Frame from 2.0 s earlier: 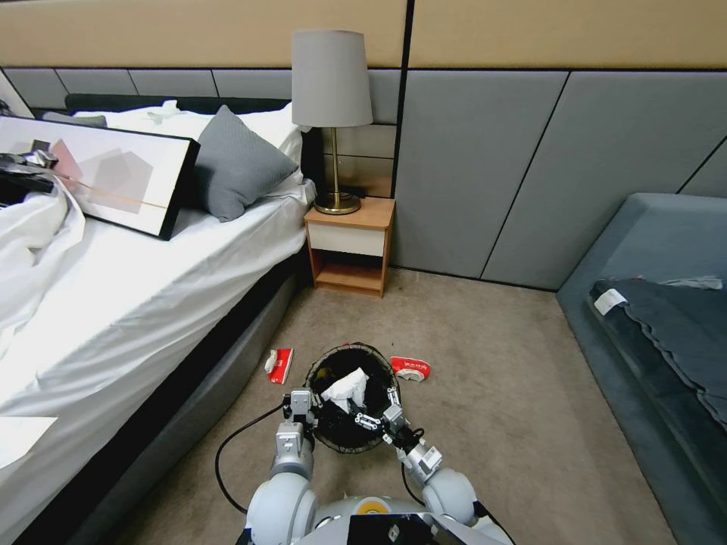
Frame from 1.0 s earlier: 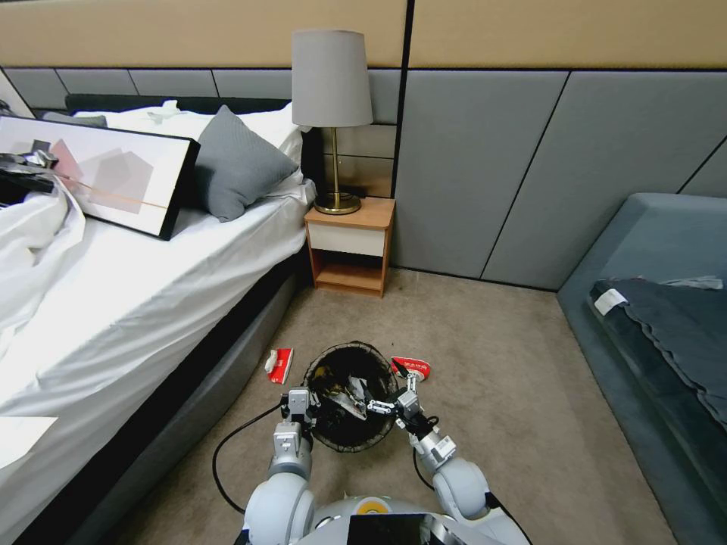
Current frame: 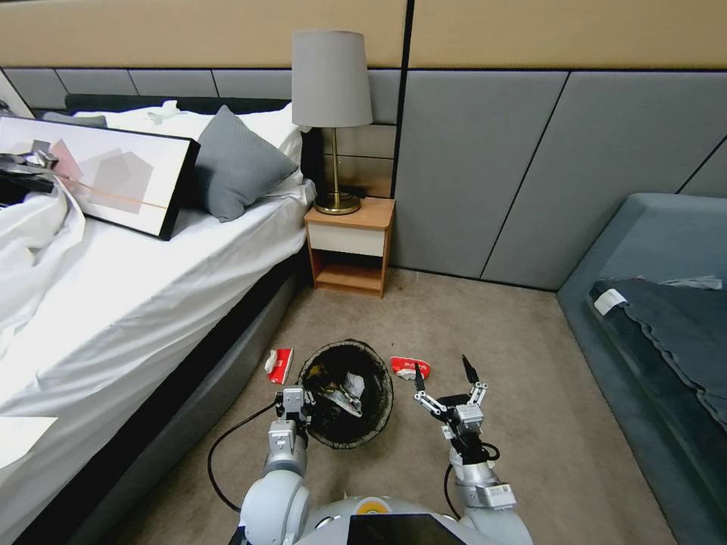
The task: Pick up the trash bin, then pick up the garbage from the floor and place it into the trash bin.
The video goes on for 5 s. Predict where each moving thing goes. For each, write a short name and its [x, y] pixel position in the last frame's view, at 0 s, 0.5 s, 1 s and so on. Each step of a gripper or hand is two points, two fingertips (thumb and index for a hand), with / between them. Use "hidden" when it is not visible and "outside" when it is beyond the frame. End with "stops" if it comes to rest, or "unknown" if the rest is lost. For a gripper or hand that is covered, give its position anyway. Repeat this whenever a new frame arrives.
flattened red and white paper cup: [410, 368] [410, 368] [410, 368] [410, 368] [410, 368] [410, 368] [410, 368] [409, 366] [411, 359] [414, 346] [414, 318]
robot's right gripper: [460, 358]/[414, 365] [468, 343]/[425, 347] [452, 326]/[418, 330] [434, 345]/[409, 357] [425, 357]/[409, 378] [423, 366]/[408, 386] [423, 360]/[406, 378] [418, 364]/[407, 374] [411, 368]/[410, 369] [415, 363]/[415, 363] [417, 322]/[417, 322]

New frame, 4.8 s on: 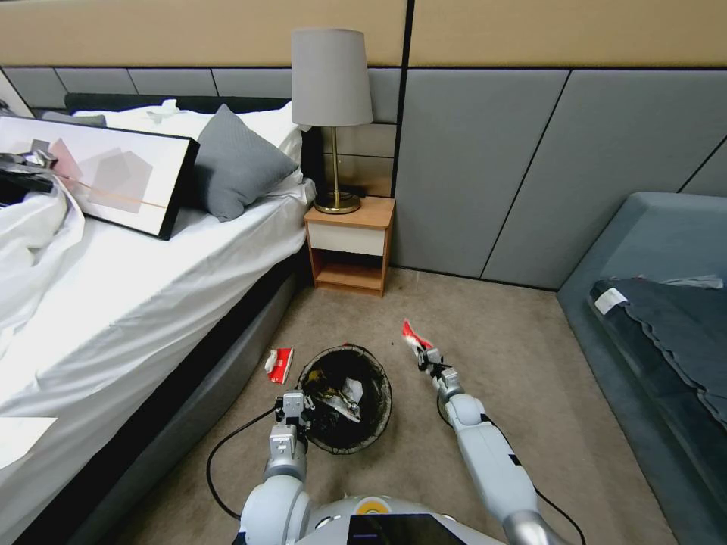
flattened red and white paper cup: [417, 338] [410, 287] [359, 332] [344, 366] [339, 380] [339, 386] [335, 397] stops
robot's right gripper: [416, 344]/[416, 344] [414, 299]/[413, 299] [361, 346]/[361, 347] [339, 386]/[339, 386] [346, 394]/[346, 394] [353, 387]/[339, 401] [364, 383]/[335, 413] [369, 374]/[338, 406] [447, 338]/[402, 352] [467, 353]/[423, 361] [473, 345]/[429, 352]

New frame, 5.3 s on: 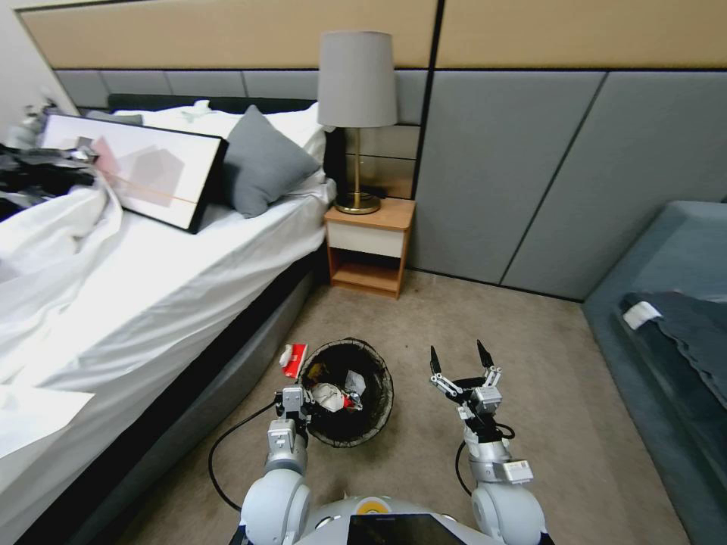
brown paper bag: hidden [399, 380] [422, 386] stops
small red wrapper: hidden [403, 352] [438, 361] [444, 363] stops
human hand: outside outside [122, 11]/[132, 24] [120, 10]/[132, 23] [117, 9]/[129, 22] [112, 11]/[124, 24] [107, 15]/[119, 28] [103, 16]/[117, 30] stops
robot's right gripper: [474, 342]/[430, 348] [475, 336]/[430, 342] [472, 333]/[428, 340] [473, 324]/[430, 332] [457, 326]/[425, 334] [444, 352]/[418, 360] [437, 363]/[413, 373] [435, 374]/[413, 385] [439, 385]/[416, 392] [435, 387]/[422, 391] [429, 387]/[427, 388]

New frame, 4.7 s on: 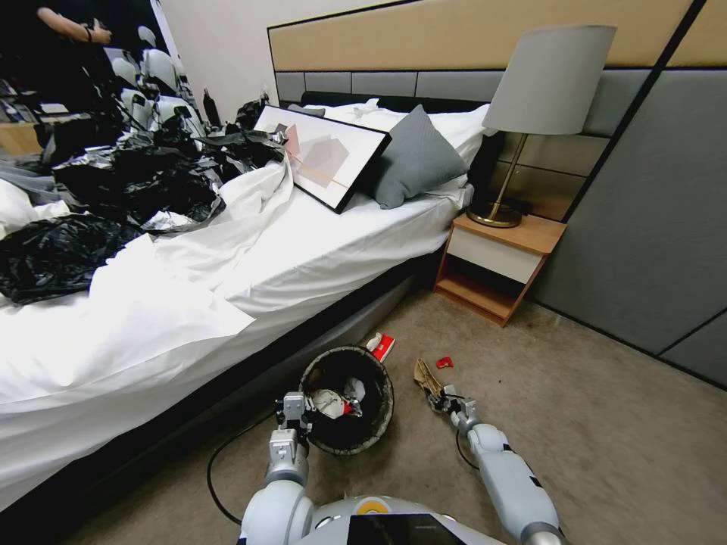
brown paper bag: [429, 384] [427, 385] [429, 357] [410, 338] [351, 386] [341, 397] [346, 394] [352, 400] [356, 395] stops
human hand: [97, 20]/[111, 33] [100, 18]/[115, 31] [102, 21]/[116, 31] [103, 22]/[117, 32] [102, 22]/[116, 32] [101, 22]/[115, 31] [101, 21]/[114, 30] [100, 20]/[114, 30] [92, 11]/[106, 19] [97, 6]/[109, 11] [101, 9]/[113, 15]
robot's right gripper: [433, 387]/[424, 390] [427, 386]/[427, 386] [429, 363]/[429, 363] [406, 331]/[406, 331] [340, 391]/[340, 391] [339, 395]/[339, 395] [349, 391]/[349, 391] [357, 384]/[346, 396] [368, 368]/[341, 394] [384, 345]/[351, 371] [470, 334]/[425, 341]

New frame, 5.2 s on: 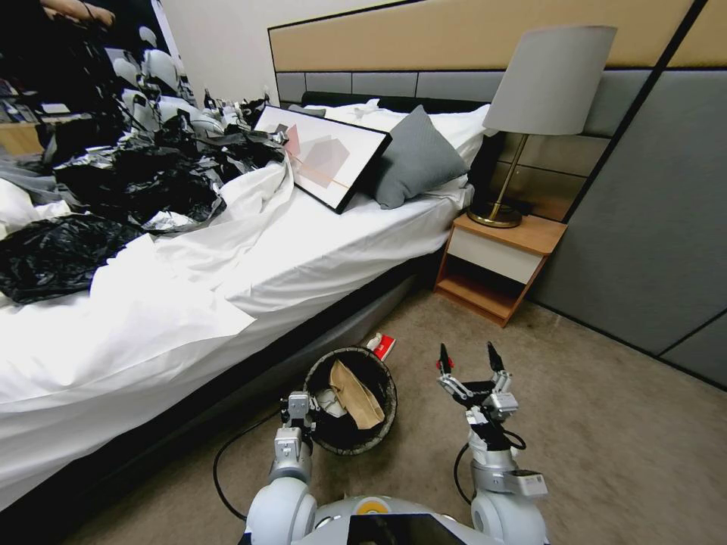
small red wrapper: [444, 363] [444, 363] [445, 367] [449, 380] stops
human hand: [103, 10]/[115, 17] [104, 11]/[117, 18] [104, 10]/[117, 17] [102, 11]/[115, 20] [103, 12]/[115, 21] [101, 11]/[113, 20] [101, 12]/[114, 21] [104, 14]/[117, 23] [100, 11]/[112, 19] [92, 7]/[104, 15] [87, 5]/[100, 12]
robot's right gripper: [488, 346]/[443, 348] [505, 354]/[460, 352] [502, 351]/[458, 349] [504, 348]/[460, 347] [503, 340]/[458, 340] [498, 317]/[455, 318] [475, 310]/[441, 308] [452, 310]/[422, 310] [462, 340]/[433, 340] [469, 366]/[440, 365] [469, 377]/[440, 377]

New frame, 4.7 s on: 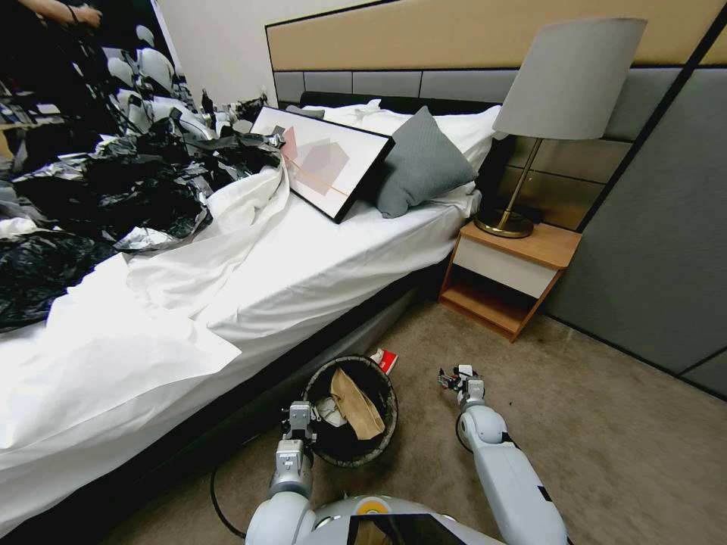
human hand: [89, 6]/[101, 14] [86, 4]/[99, 12] [84, 3]/[97, 10] [81, 2]/[95, 9] [81, 2]/[94, 10] [82, 3]/[95, 11] [83, 5]/[97, 12] [90, 15]/[104, 26] [102, 25]/[116, 35] [99, 33]/[113, 44] [96, 40]/[110, 53]
robot's right gripper: [469, 372]/[440, 371] [469, 379]/[441, 378] [461, 384]/[435, 377] [457, 390]/[433, 376] [461, 389]/[438, 373] [458, 393]/[436, 378] [456, 391]/[434, 377] [454, 390]/[432, 376] [460, 389]/[440, 376] [456, 387]/[449, 382] [450, 393]/[450, 393]

